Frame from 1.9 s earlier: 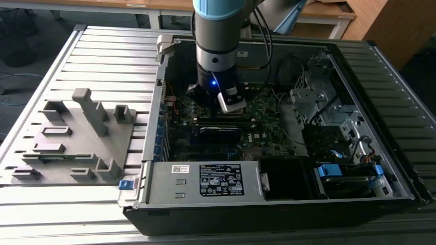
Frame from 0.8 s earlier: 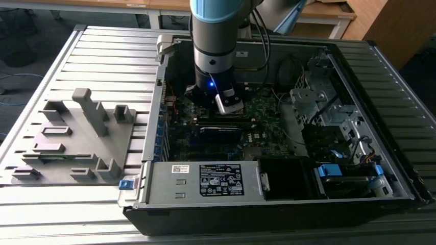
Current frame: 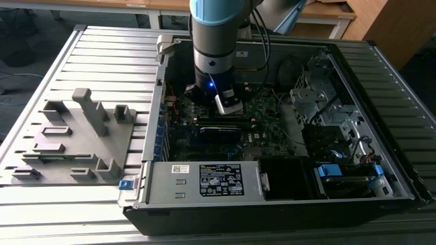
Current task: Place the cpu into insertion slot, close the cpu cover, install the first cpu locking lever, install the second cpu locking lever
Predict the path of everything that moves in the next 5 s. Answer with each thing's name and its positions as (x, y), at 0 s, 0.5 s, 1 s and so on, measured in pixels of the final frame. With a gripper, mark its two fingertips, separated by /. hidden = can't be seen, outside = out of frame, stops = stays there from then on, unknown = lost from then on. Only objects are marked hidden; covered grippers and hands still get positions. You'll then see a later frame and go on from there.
gripper: (216, 115)/(216, 115) (216, 115)/(215, 115) (216, 115)/(215, 115) (215, 115)/(215, 115) (214, 116)/(214, 116) (213, 116)/(213, 116) (214, 113)/(213, 113) (214, 109)/(214, 109) (214, 108)/(214, 108) (216, 107)/(216, 107) (224, 107)/(224, 107)

